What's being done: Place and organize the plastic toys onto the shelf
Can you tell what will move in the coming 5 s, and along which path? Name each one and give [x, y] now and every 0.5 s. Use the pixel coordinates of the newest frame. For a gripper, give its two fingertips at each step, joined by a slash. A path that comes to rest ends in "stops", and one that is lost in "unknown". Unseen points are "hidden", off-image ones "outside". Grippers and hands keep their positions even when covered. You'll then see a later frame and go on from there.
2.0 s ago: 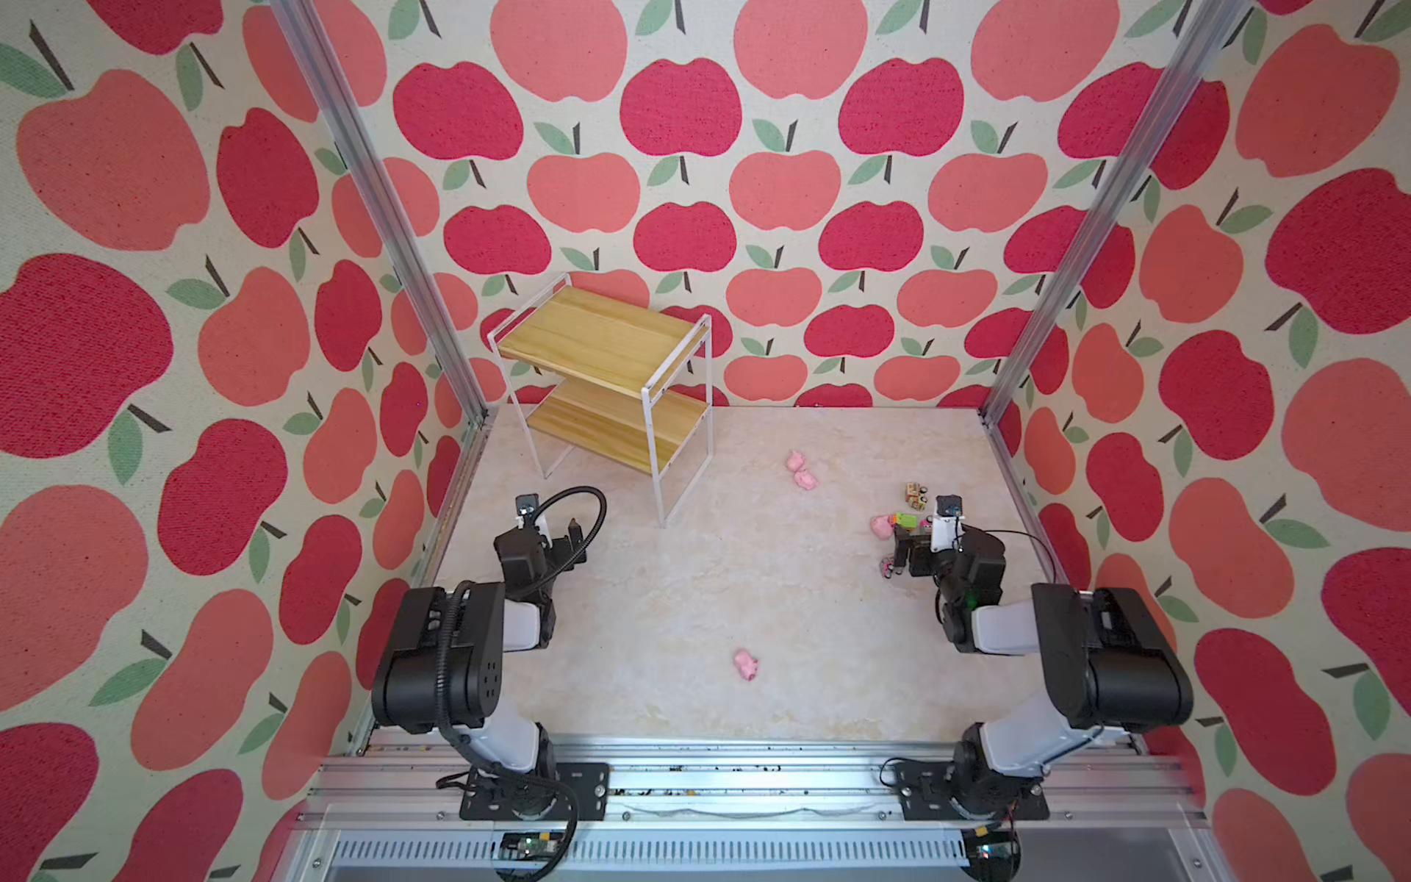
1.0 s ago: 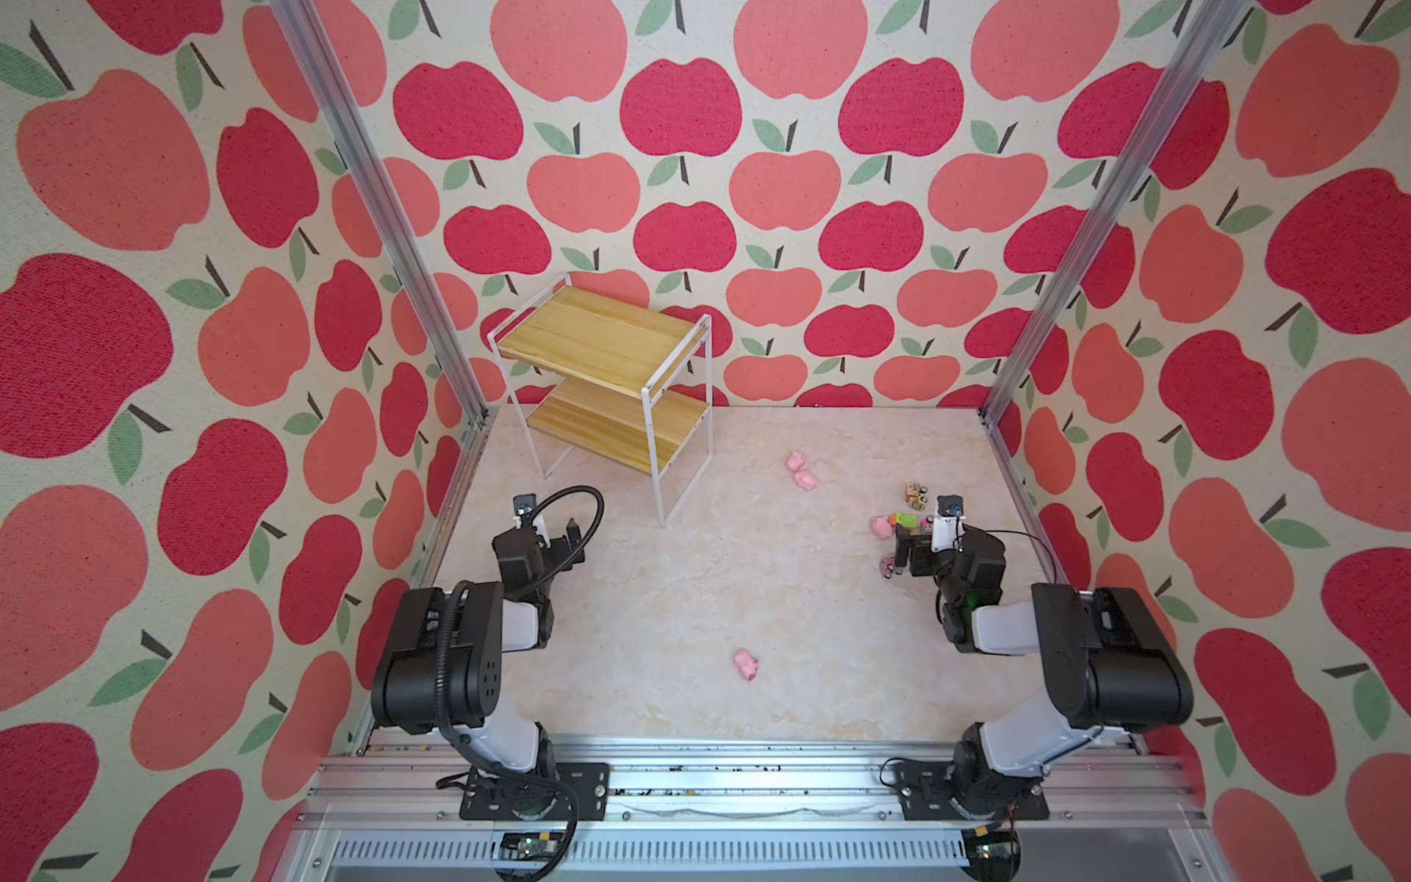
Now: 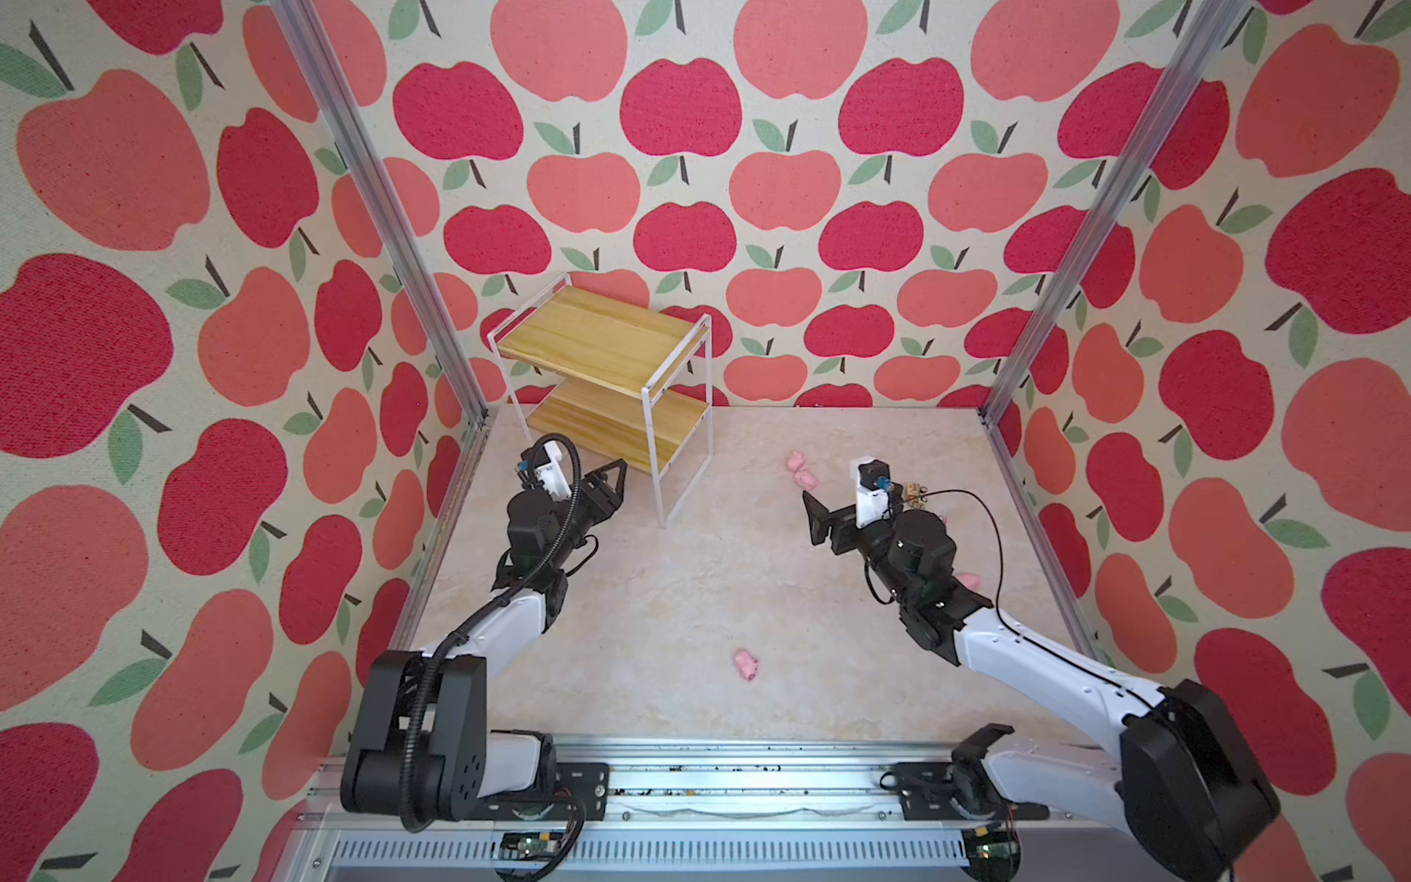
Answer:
wooden shelf with white frame: [609, 388] [615, 386] [637, 384] [655, 387] [673, 390] stops
robot's left gripper: [605, 473]/[624, 462] [648, 448]/[665, 440] [715, 428]/[733, 423] [760, 434]/[781, 433] [682, 480]/[719, 484] [578, 520]/[621, 511] [547, 528]/[590, 512] [551, 522]/[593, 507] [558, 533]/[600, 519] [597, 556]/[641, 549] [612, 553]/[657, 551]
robot's right gripper: [805, 493]/[858, 476] [815, 489]/[871, 470] [829, 490]/[887, 473] [851, 484]/[910, 472] [765, 463]/[816, 445] [752, 425]/[783, 419] [760, 416]/[776, 411] [787, 408]/[802, 404] [772, 483]/[811, 464] [736, 639]/[768, 612] [738, 667]/[769, 647]

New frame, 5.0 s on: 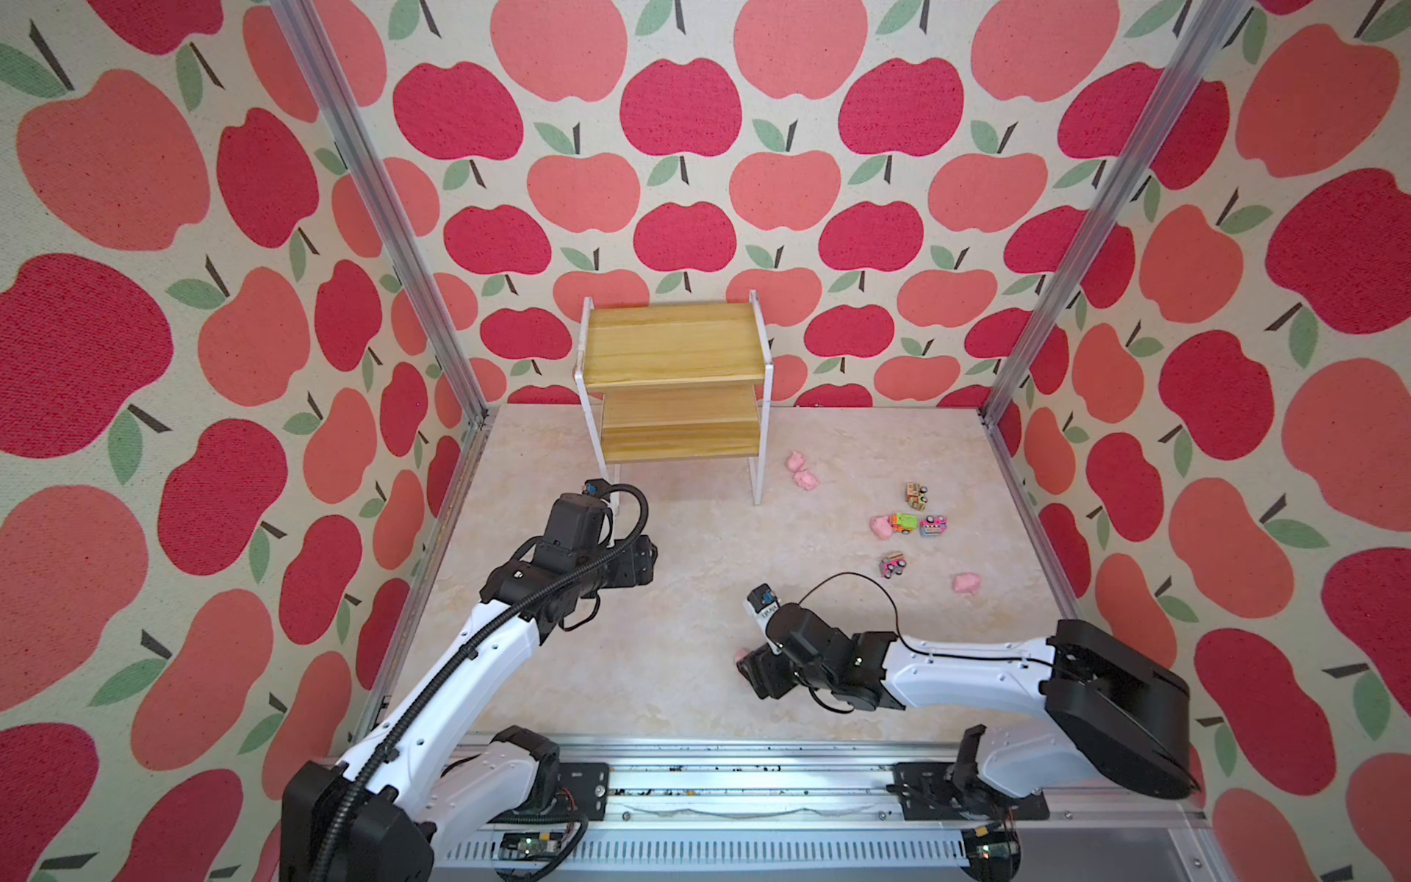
pink toy pig: hidden hidden hidden hidden hidden [721, 611] [707, 588] [691, 563] [659, 501] hidden hidden
robot's left gripper: [612, 554]/[656, 552] [611, 535]/[657, 536] [583, 527]/[629, 522] [583, 528]/[627, 523] [583, 529]/[628, 524] [594, 529]/[639, 526] [595, 528]/[640, 527] [593, 527]/[638, 526] [542, 521]/[589, 510] [528, 520]/[576, 506] [528, 520]/[576, 506]
robot's right gripper: [739, 667]/[771, 646] [726, 658]/[737, 648] [739, 614]/[748, 604] [694, 621]/[713, 598] [688, 626]/[716, 596] [712, 626]/[740, 603] [715, 622]/[738, 603] [711, 614]/[720, 606] [652, 507]/[663, 501] [624, 464]/[635, 460] [618, 435]/[630, 432]

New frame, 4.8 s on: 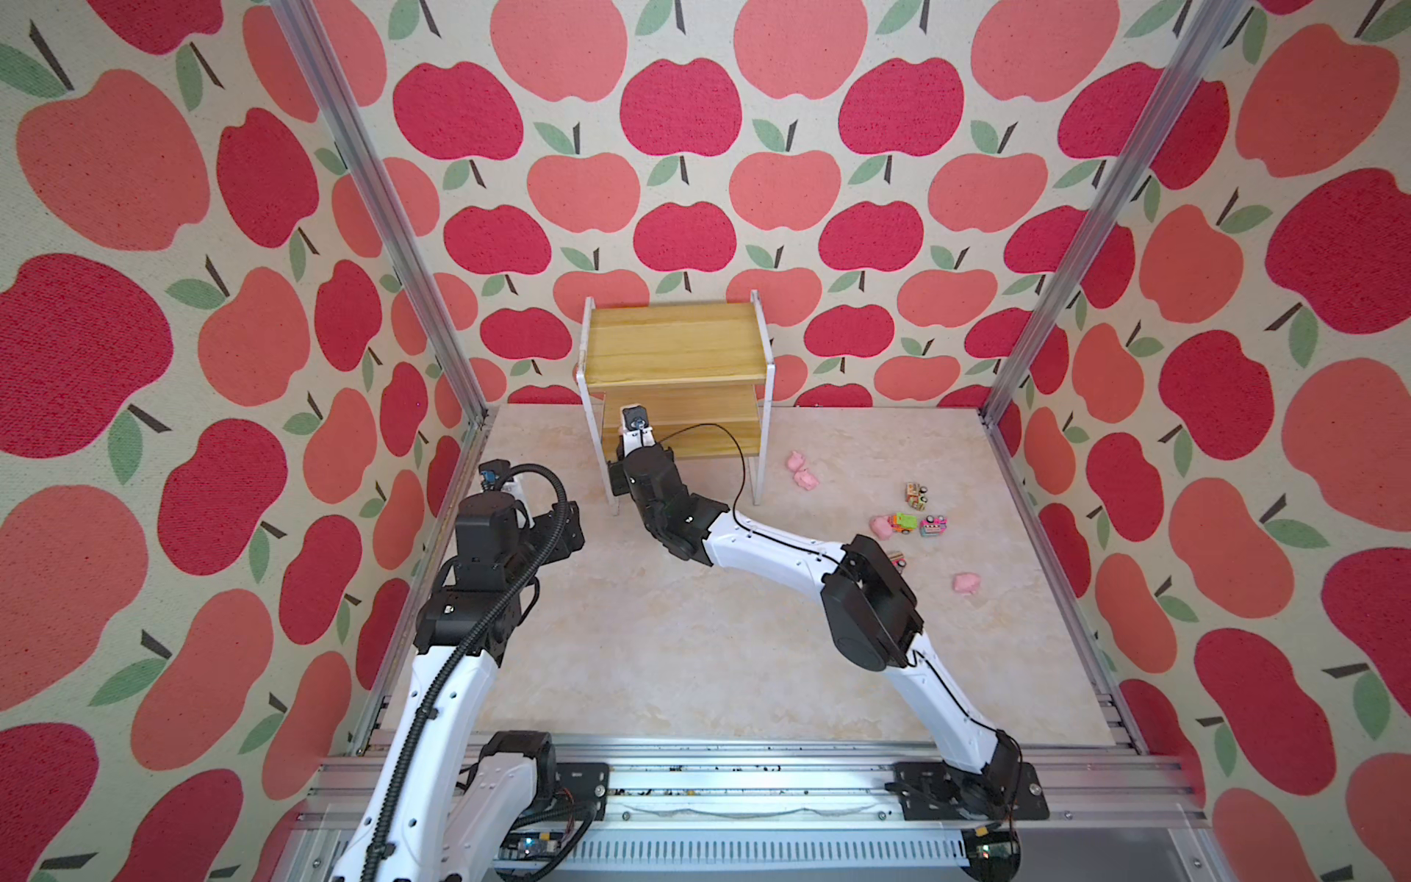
robot's left gripper: [528, 520]/[576, 506] [528, 520]/[576, 506] [527, 520]/[575, 506] [528, 520]/[576, 506] [529, 520]/[577, 506] [605, 532]/[652, 538] [642, 549]/[686, 563] stops
robot's right gripper: [619, 438]/[631, 435] [612, 437]/[624, 435] [616, 429]/[630, 427] [606, 446]/[641, 436] [664, 540]/[706, 519] [802, 539]/[841, 539] [873, 530]/[906, 543] [869, 521]/[901, 544] [866, 508]/[892, 535] [872, 515]/[886, 532] [844, 513]/[859, 522]

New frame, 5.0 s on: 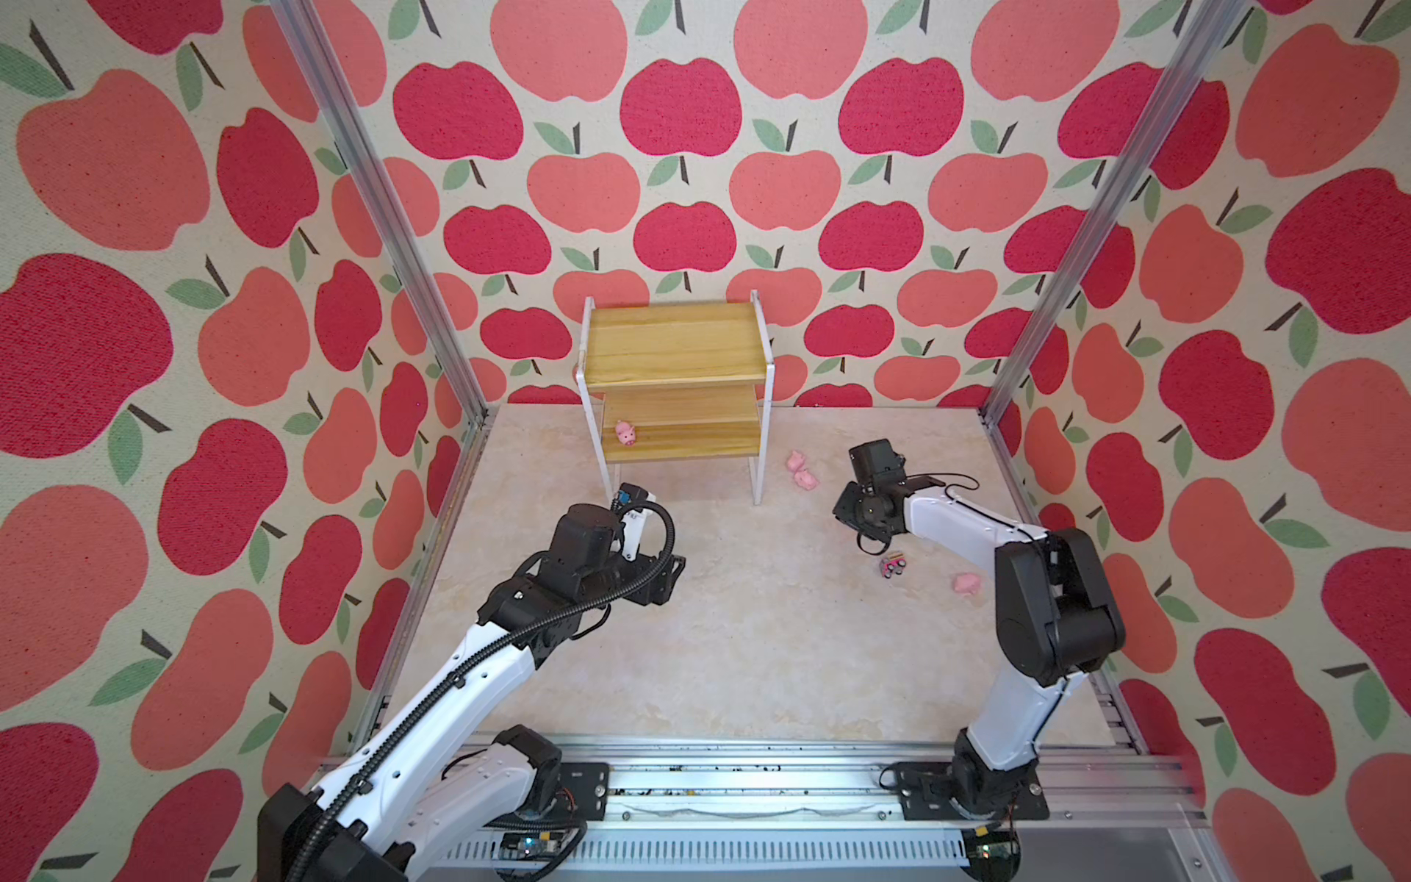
robot's left gripper: [640, 548]/[684, 562] [624, 542]/[669, 552] [617, 539]/[662, 548] [614, 538]/[660, 547] [619, 539]/[663, 548] [648, 555]/[691, 575] [701, 590]/[743, 609] [728, 607]/[766, 627] [718, 612]/[753, 630] [724, 605]/[750, 619] [727, 598]/[741, 604]
robot's right gripper: [844, 513]/[859, 522] [748, 597]/[766, 590] [724, 626]/[751, 603] [748, 636]/[779, 611] [757, 614]/[787, 597] [744, 596]/[774, 581] [787, 540]/[820, 532] [804, 527]/[836, 519] stops

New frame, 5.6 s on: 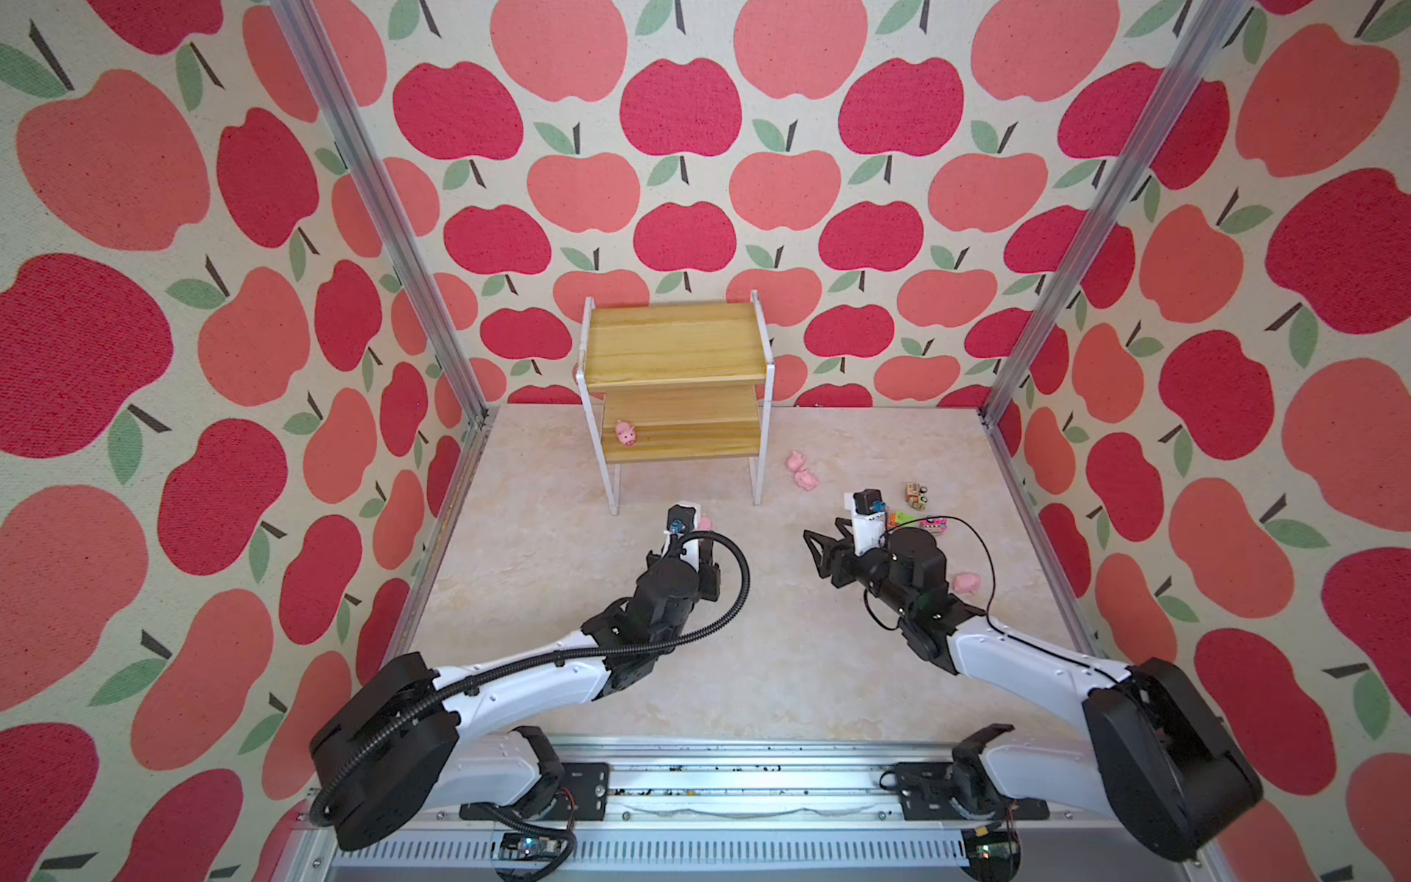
pink toy pig: [701, 523] hidden hidden hidden hidden hidden hidden hidden hidden [655, 441] [655, 441]
robot's left gripper: [696, 532]/[713, 535] [664, 478]/[681, 479] [668, 456]/[684, 456] [661, 439]/[678, 438] [661, 445]/[677, 445] [653, 444]/[669, 443] [648, 439]/[666, 439] [643, 445]/[674, 446] [618, 452]/[674, 454] [632, 493]/[692, 516] [620, 489]/[670, 507]
robot's right gripper: [805, 533]/[835, 523] [770, 533]/[797, 514] [756, 542]/[783, 514] [759, 545]/[786, 517] [759, 544]/[786, 516] [759, 544]/[786, 516] [759, 545]/[786, 518] [757, 546]/[785, 518] [773, 536]/[806, 511] [838, 494]/[882, 491] [816, 480]/[848, 486]

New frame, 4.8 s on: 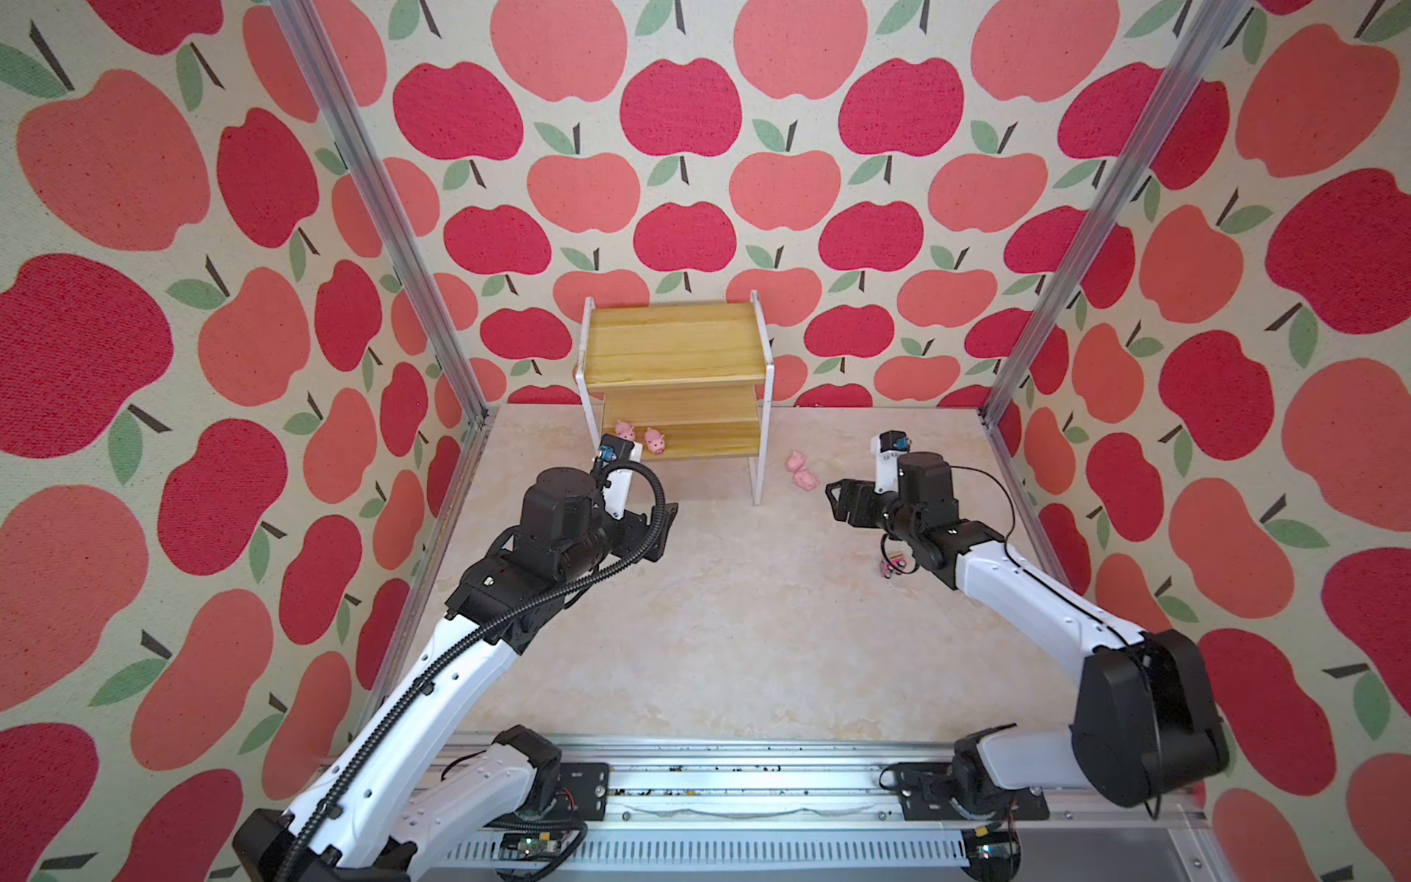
pink toy pig: [805, 478] hidden hidden hidden hidden hidden hidden hidden [778, 576] [772, 572] [765, 569]
robot's left gripper: [623, 487]/[677, 508] [614, 505]/[662, 520] [610, 516]/[657, 530] [610, 519]/[656, 532] [609, 518]/[656, 531] [608, 518]/[655, 532] [609, 519]/[657, 535] [610, 518]/[659, 534] [637, 528]/[683, 554] stops
robot's right gripper: [827, 488]/[864, 492] [802, 472]/[830, 479] [797, 466]/[820, 473] [799, 471]/[808, 473] [790, 511]/[792, 511] [766, 580]/[770, 578] [779, 583]/[803, 570] [792, 607]/[818, 601] [796, 590]/[821, 589] [776, 553]/[804, 552] [777, 545]/[813, 538]

